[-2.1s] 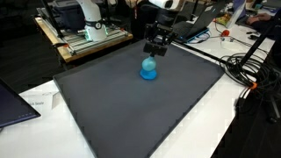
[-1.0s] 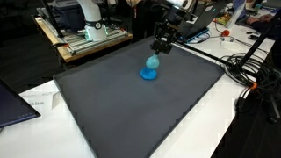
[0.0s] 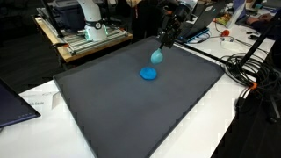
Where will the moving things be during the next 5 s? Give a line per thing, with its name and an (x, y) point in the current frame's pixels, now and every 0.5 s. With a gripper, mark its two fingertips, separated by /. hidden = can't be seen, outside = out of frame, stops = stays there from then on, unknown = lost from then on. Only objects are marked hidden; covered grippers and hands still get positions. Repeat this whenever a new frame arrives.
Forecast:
teal spoon with black handle: (157, 55) (159, 57) (159, 59) (158, 62) (160, 58) (164, 51) (164, 47) (159, 48) (153, 51) (152, 52) (152, 54)
gripper: (162, 40)/(167, 44) (165, 41)/(167, 45) (166, 44)/(166, 48) (164, 49)/(164, 51) (167, 44)/(167, 46) (170, 35)/(171, 36) (169, 31)/(172, 31) (161, 31)/(167, 30) (148, 39)/(155, 37) (147, 40)/(154, 37) (144, 45)/(152, 40)

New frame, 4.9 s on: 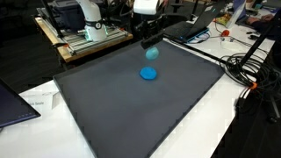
teal spoon with black handle: (152, 53) (151, 57) (149, 62) (148, 66) (147, 67) (145, 68) (143, 69) (142, 70) (141, 68) (141, 66) (144, 65)
gripper: (146, 43)/(154, 39) (140, 50)/(148, 46) (139, 61)/(147, 57) (138, 65)/(146, 61) (137, 67)/(144, 63) (135, 68)/(143, 65) (133, 70)/(141, 67) (131, 71)/(138, 68) (130, 70)/(138, 66) (127, 66)/(135, 61) (132, 58)/(141, 53)

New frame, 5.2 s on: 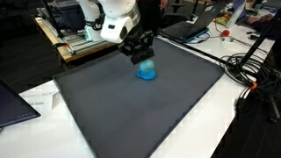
teal spoon with black handle: (147, 65) (146, 68) (143, 69) (141, 69) (141, 64) (141, 62) (141, 59) (147, 54) (149, 58) (151, 65) (153, 69)
gripper: (136, 58)/(145, 54) (139, 58)/(148, 56) (137, 56)/(146, 57) (138, 55)/(147, 57) (142, 49)/(150, 52) (143, 46)/(152, 50) (144, 44)/(152, 48) (154, 38)/(161, 43) (158, 44)/(164, 50) (161, 51)/(164, 57) (164, 56)/(168, 61)

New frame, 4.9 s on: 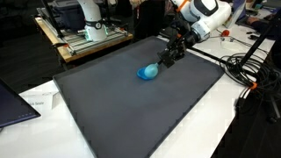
teal spoon with black handle: (152, 70) (155, 67) (159, 64) (158, 64) (155, 62) (152, 60) (148, 57) (148, 56) (148, 55) (149, 54) (149, 52)
gripper: (163, 56)/(166, 62) (166, 51)/(170, 56) (167, 49)/(173, 53) (165, 50)/(172, 53) (159, 48)/(166, 50) (154, 46)/(161, 47) (147, 44)/(154, 44) (141, 41)/(148, 40) (142, 39)/(150, 38) (142, 42)/(149, 40) (142, 38)/(150, 35)

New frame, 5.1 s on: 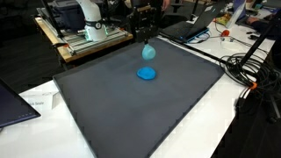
teal spoon with black handle: (148, 51) (148, 55) (147, 62) (146, 67) (146, 69) (147, 71) (148, 72) (148, 72) (149, 65) (154, 48) (159, 32)
gripper: (141, 38)/(149, 35) (141, 42)/(149, 39) (139, 52)/(147, 48) (136, 59)/(144, 54) (137, 62)/(145, 57) (137, 65)/(145, 60) (141, 65)/(150, 62) (142, 63)/(151, 63) (148, 54)/(157, 55) (155, 32)/(163, 33) (159, 8)/(167, 9)

